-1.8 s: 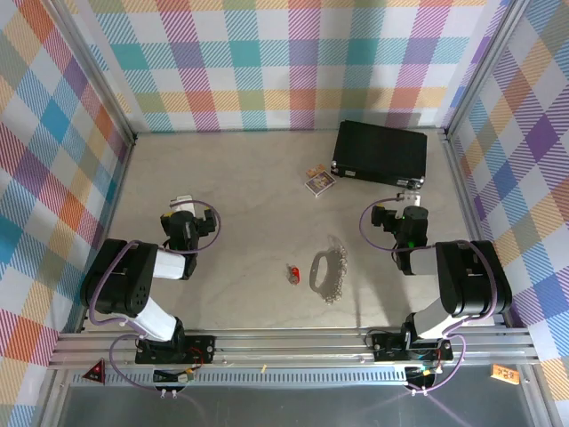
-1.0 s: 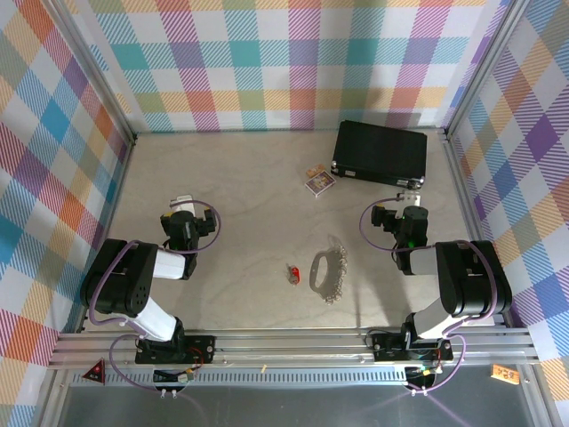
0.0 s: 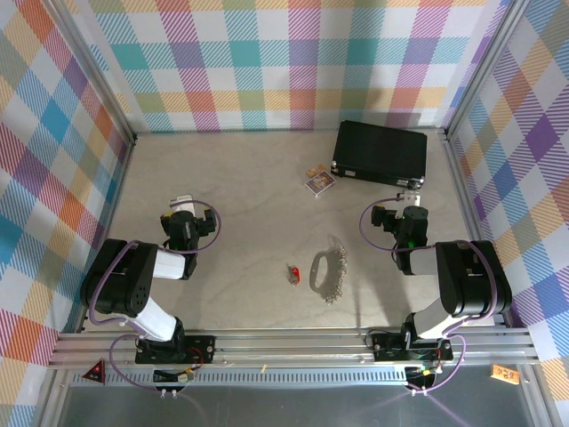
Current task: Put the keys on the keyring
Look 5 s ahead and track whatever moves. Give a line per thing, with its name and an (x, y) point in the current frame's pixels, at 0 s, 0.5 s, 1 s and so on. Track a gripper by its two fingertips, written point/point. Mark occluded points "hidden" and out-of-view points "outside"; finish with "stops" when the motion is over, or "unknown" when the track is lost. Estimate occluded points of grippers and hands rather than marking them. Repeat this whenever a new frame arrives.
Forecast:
robot's left gripper: (174, 213)/(204, 208) (174, 213)/(204, 208) (175, 210)/(206, 206) (187, 196)/(218, 191) (260, 230)/(285, 236) (307, 240)/(325, 244) (325, 242)/(337, 244) (332, 243)/(340, 245) (332, 247)/(337, 248) (334, 247)/(337, 248) (337, 248)/(338, 248)
robot's right gripper: (381, 205)/(411, 207) (381, 205)/(411, 207) (381, 200)/(411, 202) (371, 206)/(400, 212) (342, 235)/(365, 239) (356, 233)/(376, 242) (359, 233)/(378, 242) (359, 235)/(377, 244) stops

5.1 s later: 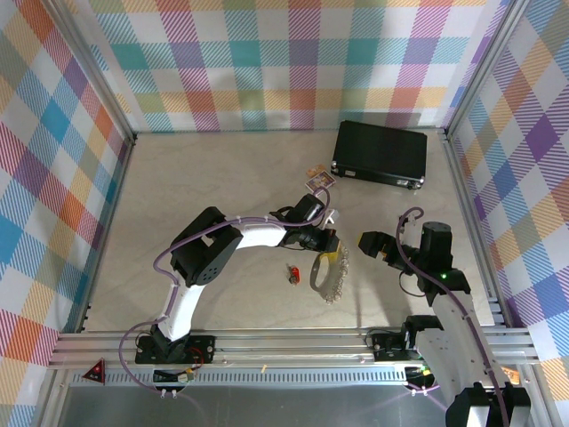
metal oval holder with keyrings: (330, 271) (327, 262) (322, 231) (307, 234) (298, 244) (296, 268) (294, 274) (294, 274) (293, 275) (290, 275) (291, 281)
robot's left gripper: (338, 248)/(338, 248) (336, 237)/(336, 237) (316, 229)/(316, 230) (301, 231)/(301, 232) (293, 237)/(294, 238) (290, 241)/(290, 241) (288, 254)/(288, 255) (290, 262)/(290, 263) stops
robot's right gripper: (359, 238)/(378, 247) (360, 236)/(378, 243) (359, 236)/(371, 227) (340, 258)/(342, 239) (320, 273)/(319, 243) (312, 279)/(309, 249) (311, 268)/(311, 247) (304, 274)/(303, 260) (297, 271)/(296, 261) (294, 267)/(294, 261) (292, 266)/(292, 265)

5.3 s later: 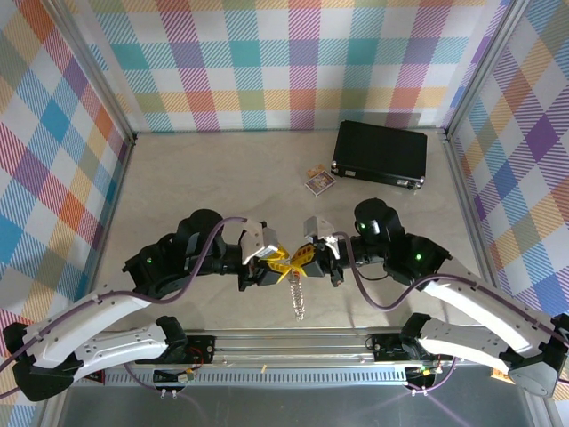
metal oval holder with keyrings: (296, 289) (295, 282) (292, 261) (294, 268) (294, 272) (291, 271) (288, 271) (287, 276) (285, 274) (291, 276) (290, 276)
robot's left gripper: (288, 256)/(290, 268) (289, 252)/(290, 266) (290, 254)/(291, 261) (292, 255)/(292, 258) (293, 256)/(294, 257) (291, 256)/(291, 257) (286, 256)/(286, 257) (284, 261)/(284, 262) stops
robot's right gripper: (292, 264)/(292, 264) (294, 262)/(294, 262) (294, 254)/(294, 254) (295, 256)/(295, 255) (296, 257)/(296, 256) (297, 265)/(297, 257) (300, 265)/(301, 250) (294, 269)/(296, 254) (289, 266)/(290, 256) stops

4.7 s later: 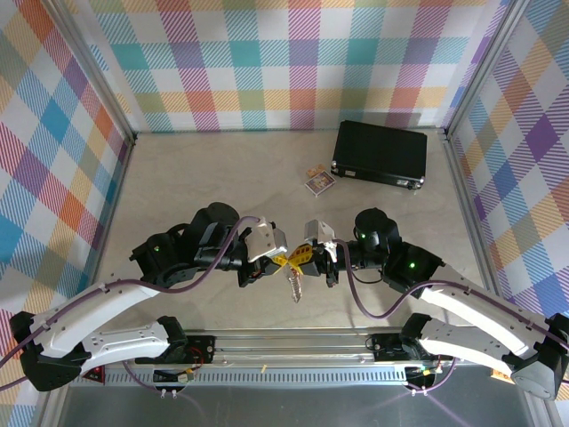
metal oval holder with keyrings: (293, 279) (288, 274) (293, 268) (297, 275) (293, 269) (290, 264) (289, 277) (290, 282) (292, 284) (295, 285) (299, 281)
robot's left gripper: (285, 261)/(285, 262) (277, 256)/(280, 268) (286, 251)/(287, 264) (294, 254)/(294, 263) (296, 256)/(296, 257) (286, 248)/(286, 249) (284, 262)/(284, 263) (289, 267)/(289, 268) (291, 269)/(291, 270) (291, 268)/(291, 271) (282, 269)/(283, 280)
robot's right gripper: (290, 262)/(290, 261) (294, 261)/(294, 260) (299, 256)/(299, 256) (300, 255)/(300, 255) (300, 256)/(300, 256) (303, 264)/(305, 247) (303, 268)/(304, 254) (301, 274)/(302, 260) (296, 276)/(297, 266) (294, 271)/(294, 271) (301, 274)/(301, 273)

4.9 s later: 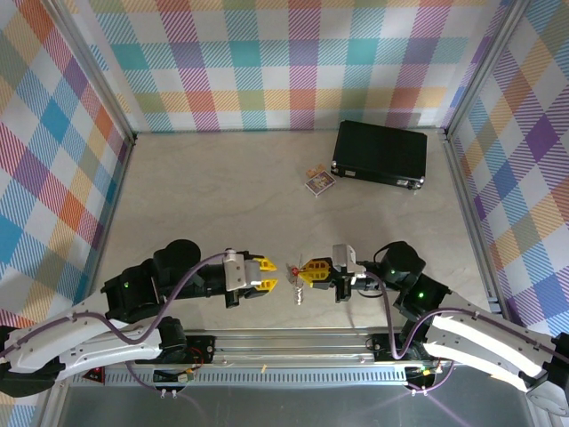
robot's left gripper: (277, 269)/(279, 280) (292, 269)/(293, 280) (303, 270)/(303, 275) (302, 273)/(302, 274) (304, 271)/(304, 272) (299, 261)/(300, 274) (296, 264)/(297, 274) stops

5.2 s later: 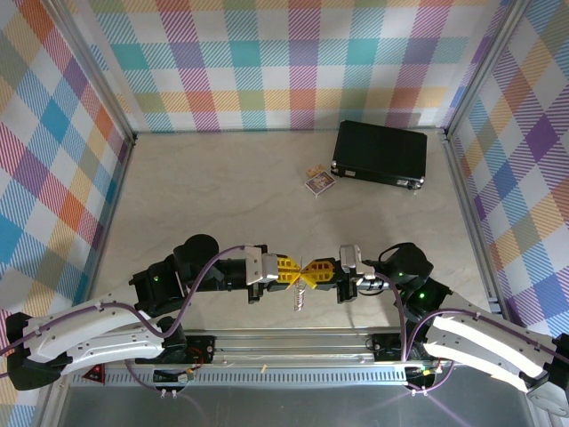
metal oval holder with keyrings: (300, 286) (299, 286) (294, 275) (281, 276) (275, 275) (254, 261) (247, 267) (240, 271) (239, 266) (243, 263) (256, 277)
robot's left gripper: (299, 267)/(299, 273) (299, 270)/(299, 271) (293, 262)/(294, 263) (276, 257)/(276, 257) (266, 254)/(267, 255) (248, 247)/(249, 248) (241, 251)/(241, 251) (234, 251)/(235, 251) (233, 250)/(233, 251) (233, 250)/(234, 251) (241, 256)/(242, 256)
robot's right gripper: (302, 275)/(302, 274) (302, 275)/(302, 274) (308, 282)/(311, 254) (311, 256)/(324, 246) (302, 282)/(313, 277) (291, 285)/(302, 279) (291, 284)/(298, 280) (292, 284)/(298, 280) (295, 283)/(298, 281) (296, 282)/(297, 282) (297, 275)/(297, 274)

